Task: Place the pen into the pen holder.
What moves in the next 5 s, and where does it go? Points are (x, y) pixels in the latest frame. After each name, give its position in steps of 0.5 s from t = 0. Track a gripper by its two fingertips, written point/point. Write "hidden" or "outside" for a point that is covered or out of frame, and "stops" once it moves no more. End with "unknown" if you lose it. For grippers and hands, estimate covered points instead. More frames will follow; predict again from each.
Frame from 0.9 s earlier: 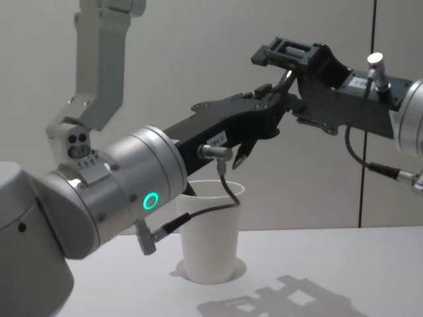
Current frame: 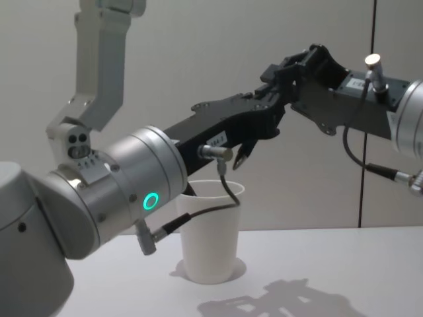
black ballpoint pen: (266, 115) (266, 115) (266, 115) (267, 115) (290, 102) (319, 84) (357, 59) (361, 53) (326, 67) (279, 94) (232, 121)
left gripper: (266, 91)/(279, 96) (266, 91)/(279, 96) (261, 91)/(287, 97) (247, 91)/(294, 99) (243, 92)/(303, 100) (242, 93)/(313, 100) (236, 93)/(306, 101) (203, 92)/(272, 101) (149, 86)/(219, 99) (103, 77)/(177, 94) (58, 68)/(136, 88)
right gripper: (267, 75)/(274, 87) (267, 75)/(274, 87) (266, 76)/(274, 88) (267, 76)/(274, 89) (293, 62)/(300, 75) (327, 44)/(333, 57) (369, 20)/(376, 34) (373, 12)/(381, 24) (332, 27)/(341, 37) (277, 62)/(286, 70) (222, 97)/(230, 103)

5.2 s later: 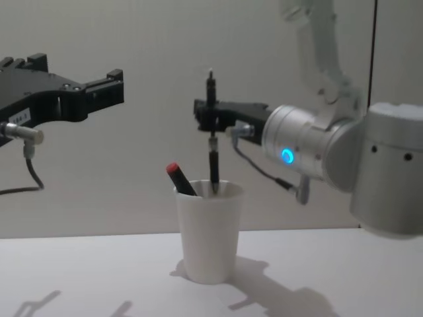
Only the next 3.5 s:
black ballpoint pen: (213, 132) (207, 162) (200, 192) (194, 221) (194, 221) (194, 221) hidden hidden
left gripper: (40, 65)/(119, 86) (38, 64)/(117, 85) (36, 63)/(115, 85) (34, 63)/(114, 85) (65, 86)/(140, 108) (96, 110)/(167, 132) (143, 140)/(208, 165) (146, 142)/(210, 167)
right gripper: (200, 111)/(208, 116) (197, 107)/(221, 108) (193, 103)/(233, 100) (189, 99)/(246, 92) (225, 107)/(283, 100) (261, 115)/(319, 108) (318, 151)/(377, 141) (362, 177)/(422, 164)

